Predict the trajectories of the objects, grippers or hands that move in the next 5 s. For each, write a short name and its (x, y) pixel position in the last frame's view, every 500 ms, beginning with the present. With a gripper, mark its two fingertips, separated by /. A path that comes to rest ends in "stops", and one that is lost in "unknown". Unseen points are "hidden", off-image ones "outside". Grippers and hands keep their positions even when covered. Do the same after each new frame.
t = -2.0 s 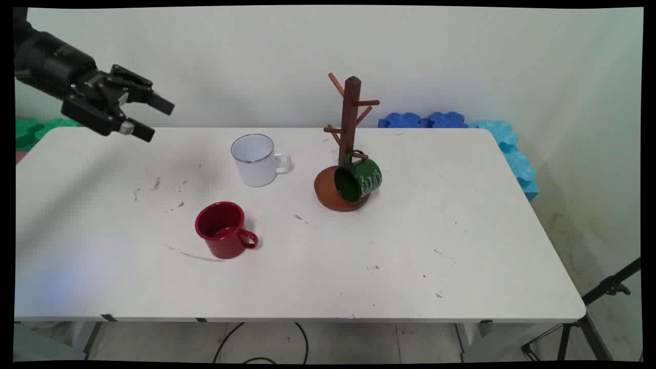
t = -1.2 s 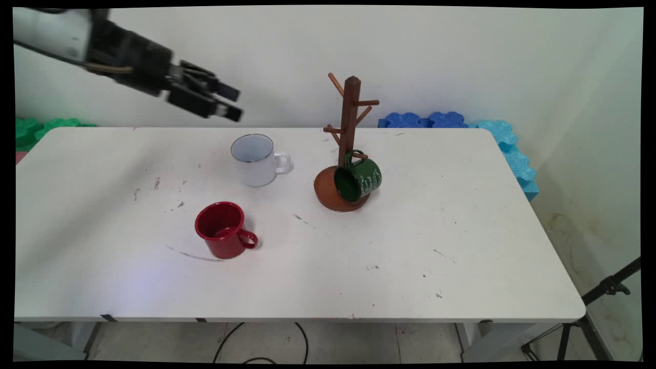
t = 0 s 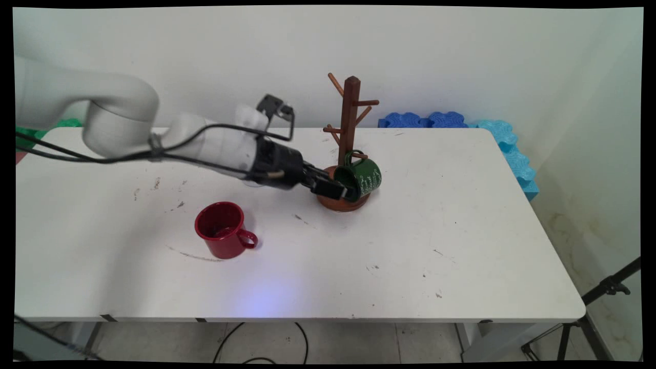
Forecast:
green mug with white lettering: (358, 178) (358, 178) (358, 178) (358, 178) (358, 178) (358, 178) (361, 176) (362, 175) (364, 176) (368, 177) (373, 179)
black robot gripper: (347, 193)/(329, 176) (367, 192)/(349, 177) (379, 196)/(361, 185) (385, 205)/(368, 193) (381, 209)/(365, 195) (385, 202)/(367, 190) (383, 194)/(369, 186) (377, 191)/(373, 188) (379, 191)/(375, 188) (382, 193)/(377, 190) (384, 196)/(380, 193)

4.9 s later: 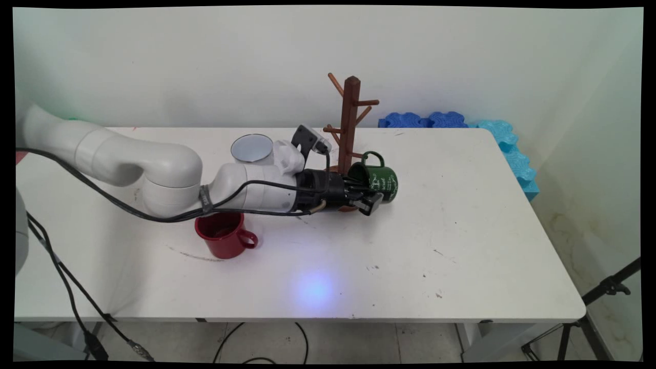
green mug with white lettering: (373, 179) (376, 178) (371, 174) (362, 174) (342, 184) (326, 169) (301, 142) (274, 125) (252, 122) (240, 123) (237, 128)
black robot gripper: (384, 196)/(380, 193) (385, 196)/(381, 193) (378, 193)/(375, 190) (370, 196)/(367, 191) (348, 206)/(345, 202) (327, 193)/(325, 188) (300, 166)/(299, 161) (274, 150)/(273, 144) (250, 146)/(249, 141) (237, 146)/(237, 140) (233, 151)/(235, 146)

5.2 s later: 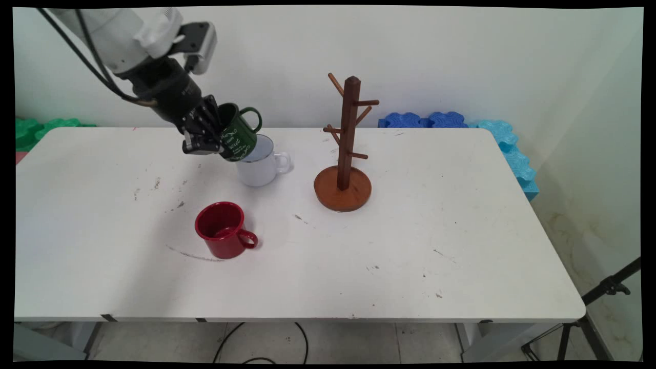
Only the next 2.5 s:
green mug with white lettering: (236, 131) (245, 147) (254, 163) (265, 177) (275, 186) (278, 193)
black robot gripper: (233, 154)/(235, 149) (241, 168)/(243, 163) (250, 182)/(252, 177) (261, 194)/(263, 190) (271, 204)/(273, 200) (276, 211)/(278, 207)

